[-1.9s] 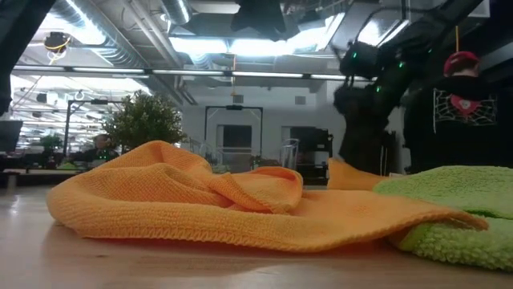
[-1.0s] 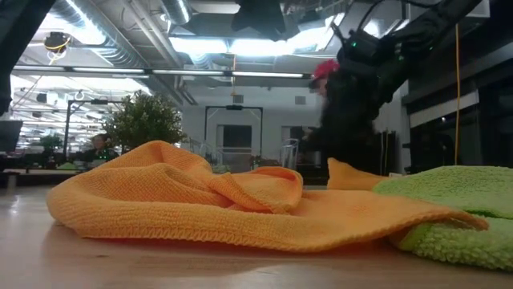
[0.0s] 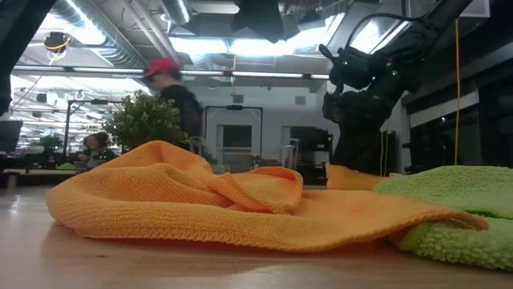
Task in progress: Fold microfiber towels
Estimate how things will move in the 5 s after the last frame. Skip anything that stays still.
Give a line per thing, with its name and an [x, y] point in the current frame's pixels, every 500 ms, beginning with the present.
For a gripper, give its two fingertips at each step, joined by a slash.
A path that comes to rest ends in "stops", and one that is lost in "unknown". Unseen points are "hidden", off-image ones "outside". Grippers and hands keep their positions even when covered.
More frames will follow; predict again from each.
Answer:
orange microfiber towel: [370, 183] [376, 183] [381, 183] [384, 183] [388, 183] [384, 183] [387, 182] stops
robot's left gripper: [276, 42]/[282, 35] [276, 42]/[281, 35] [276, 42]/[282, 35] [277, 42]/[282, 35] [276, 49]/[281, 43] [277, 54]/[282, 48] [277, 54]/[282, 48] [281, 51]/[285, 44] [337, 80]/[342, 70] [348, 106]/[354, 95] [331, 107]/[342, 88]
robot's right gripper: [332, 166]/[333, 169] [344, 154]/[344, 154] [373, 165]/[373, 165] [384, 169]/[386, 168] [417, 164]/[420, 163] [379, 186]/[380, 185] [366, 185]/[366, 185] [386, 124]/[387, 124] [480, 94]/[480, 95] [497, 134]/[497, 142] [466, 158]/[470, 171]

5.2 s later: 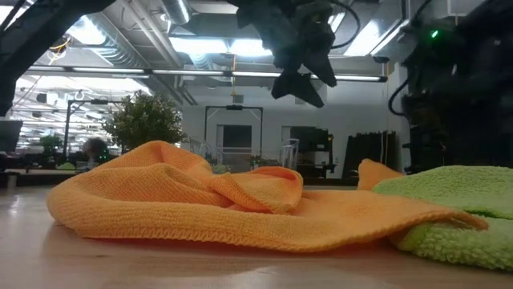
robot's left gripper: [322, 104]/[333, 84] [319, 105]/[331, 86] [346, 152]/[359, 132] [359, 168]/[374, 152] [359, 177]/[375, 162] [364, 174]/[371, 170] [369, 171]/[369, 171] [383, 162]/[383, 162] [382, 153]/[382, 153] [381, 151]/[381, 151] [376, 151]/[381, 144]
robot's right gripper: [454, 175]/[459, 185] [411, 165]/[419, 172] [438, 139]/[441, 151] [448, 160]/[449, 173] [449, 156]/[446, 171] [439, 167]/[438, 177] [433, 169]/[430, 178] [433, 168]/[426, 176] [435, 166]/[426, 177] [437, 175]/[433, 179] [438, 172]/[431, 181]

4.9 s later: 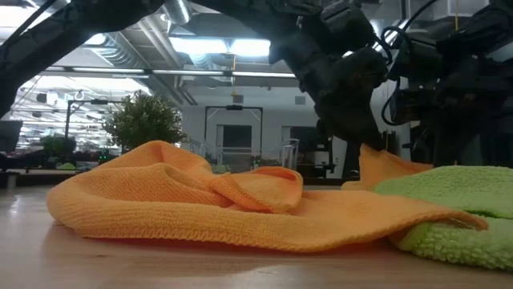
robot's left gripper: [376, 152]/[380, 147] [375, 156]/[383, 147] [365, 178]/[373, 172] [366, 178]/[375, 171] [367, 177]/[370, 175] [368, 175]/[368, 175] [368, 154]/[368, 154] [360, 155]/[360, 155] [354, 170]/[355, 170] [352, 181]/[353, 182] [340, 174]/[346, 180]
robot's right gripper: [438, 173]/[432, 181] [437, 169]/[428, 179] [437, 168]/[427, 179] [439, 183]/[429, 189] [440, 184]/[434, 187] [438, 185]/[437, 186] [423, 164]/[423, 165] [415, 169]/[415, 169] [413, 183]/[414, 183] [414, 190]/[416, 189] [414, 190]/[417, 189]

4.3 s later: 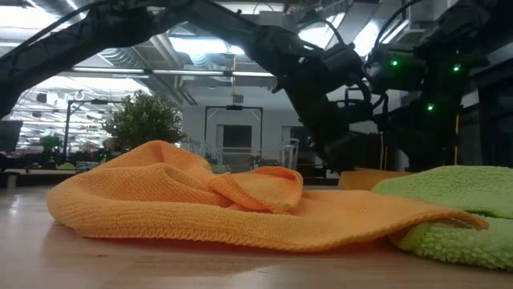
robot's left gripper: [353, 181]/[353, 182] [344, 177]/[349, 181] [340, 175]/[348, 180] [340, 149]/[348, 152] [347, 148]/[355, 141] [352, 172]/[362, 168] [351, 177]/[362, 175] [352, 185]/[363, 183] stops
robot's right gripper: [416, 191]/[417, 191] [414, 190]/[416, 189] [420, 189]/[423, 188] [416, 187]/[419, 186] [417, 188]/[419, 186] [416, 187]/[419, 186] [415, 187]/[418, 186] [417, 189]/[420, 188] [418, 189]/[427, 184] [397, 144]/[408, 141] [423, 159]/[429, 161]

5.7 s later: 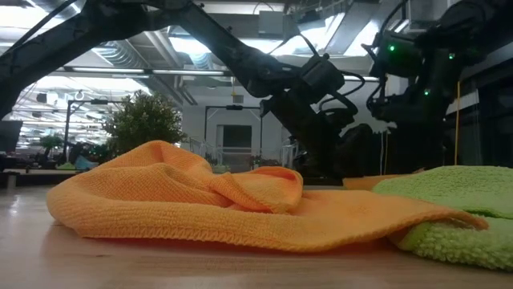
robot's left gripper: [352, 185]/[363, 183] [353, 184]/[364, 182] [361, 166]/[371, 163] [360, 171]/[373, 165] [361, 188]/[374, 187] [351, 181]/[364, 181] [341, 149]/[353, 146] [301, 86]/[313, 76] [281, 80]/[293, 73] stops
robot's right gripper: [396, 175]/[404, 176] [418, 193]/[427, 192] [416, 192]/[425, 191] [416, 192]/[423, 191] [414, 192]/[423, 190] [418, 193]/[426, 191] [413, 177]/[423, 177] [402, 157]/[406, 158] [403, 178]/[402, 176] [408, 195]/[404, 189] [413, 200]/[411, 194]

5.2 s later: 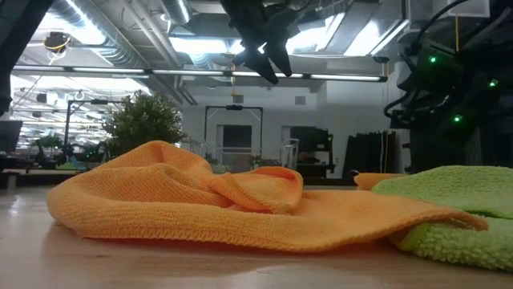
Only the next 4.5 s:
orange microfiber towel: [392, 183] [380, 181] [341, 145] [302, 110] [255, 115] [250, 145] [251, 159] [250, 165] [250, 169] [245, 172]
robot's left gripper: [277, 82]/[289, 75] [263, 58]/[274, 50] [256, 50]/[268, 42] [253, 52]/[265, 44] [239, 30]/[249, 20] [226, 34]/[236, 28] stops
robot's right gripper: [411, 197]/[412, 195] [397, 192]/[397, 192] [361, 161]/[361, 162] [304, 88]/[304, 89] [255, 107]/[256, 107] [252, 135]/[252, 134] [251, 146]/[250, 146] [252, 156]/[248, 154] [246, 141]/[243, 142] [230, 163]/[230, 161]

